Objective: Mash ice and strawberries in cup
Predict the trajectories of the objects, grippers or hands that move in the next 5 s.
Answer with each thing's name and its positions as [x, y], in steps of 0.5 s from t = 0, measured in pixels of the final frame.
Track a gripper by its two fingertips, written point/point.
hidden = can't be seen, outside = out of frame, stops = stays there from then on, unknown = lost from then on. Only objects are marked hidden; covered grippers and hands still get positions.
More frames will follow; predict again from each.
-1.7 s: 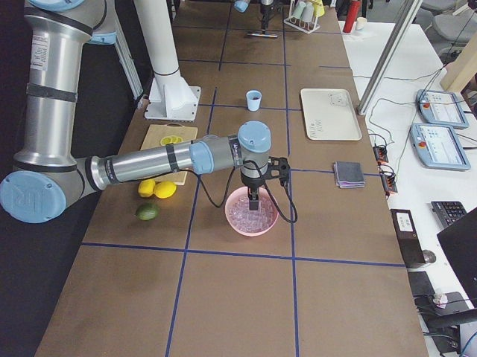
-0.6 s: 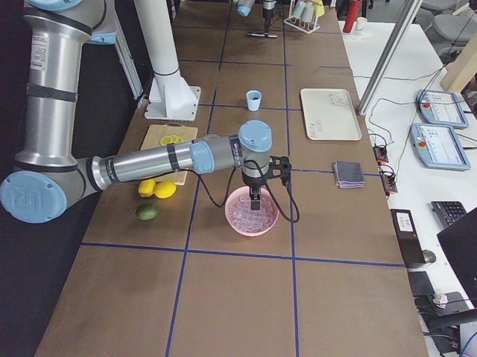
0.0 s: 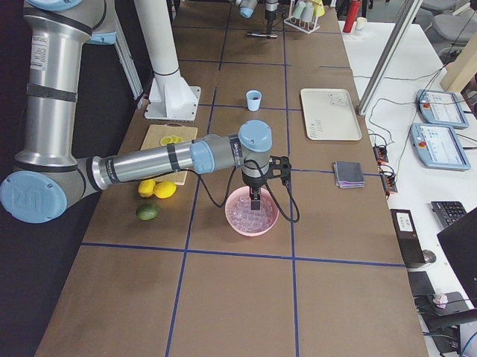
metal muddler with black tip: [262, 34] [262, 34] [262, 34] [264, 32] [266, 29] [267, 36] [267, 50] [266, 64] [265, 70] [264, 72] [263, 75]
robot's left gripper: [268, 35]/[267, 41] [268, 35]/[267, 40] [267, 36]/[266, 40] [266, 37]/[266, 40] [267, 36]/[267, 37] [276, 33]/[275, 34] [271, 48]/[268, 49] [274, 64]/[270, 65] [278, 62]/[274, 63] [276, 64]/[272, 65] [268, 70]/[264, 71]

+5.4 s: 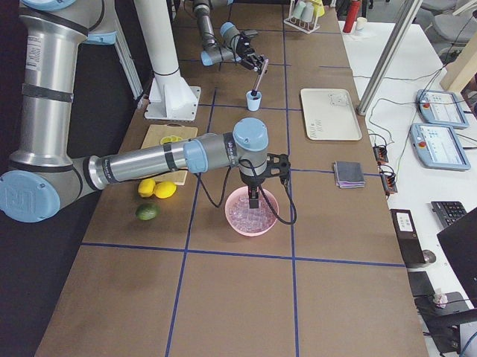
metal muddler with black tip: [260, 79] [257, 84] [255, 86] [255, 82] [261, 76] [268, 69] [278, 62] [284, 53] [273, 32] [266, 23] [260, 21]
robot's left gripper: [266, 74]/[261, 75] [262, 79]/[258, 80] [259, 81]/[255, 82] [260, 75]/[255, 77] [263, 71]/[258, 72] [267, 66]/[263, 68] [286, 58]/[283, 60] [293, 46]/[291, 49] [282, 29]/[281, 31] [264, 24]/[264, 26] [260, 23]/[259, 25]
robot's right gripper: [255, 181]/[255, 204] [255, 180]/[255, 204] [254, 180]/[255, 204] [255, 180]/[255, 204] [255, 180]/[255, 204] [255, 180]/[255, 204] [253, 184]/[253, 208] [250, 189]/[251, 213] stops

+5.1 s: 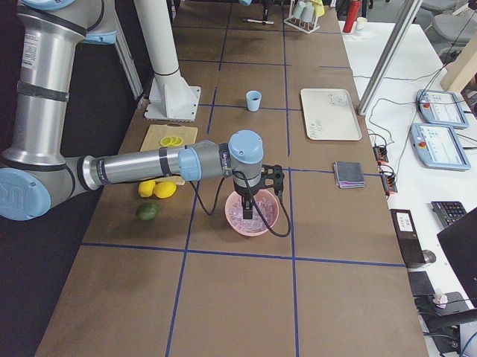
metal muddler with black tip: [258, 21] [261, 24] [262, 27] [261, 31] stops
robot's left gripper: [261, 24]/[261, 27] [265, 28]/[265, 30] [266, 32]/[266, 34] [265, 35]/[265, 37] [265, 35]/[265, 38] [267, 30]/[266, 37] [269, 17]/[267, 22] outside/[266, 2] outside outside outside
robot's right gripper: [248, 191]/[248, 215] [248, 191]/[248, 215] [248, 190]/[248, 214] [248, 190]/[248, 214] [248, 190]/[249, 214] [248, 190]/[249, 214] [247, 193]/[248, 217] [241, 200]/[243, 224] stops

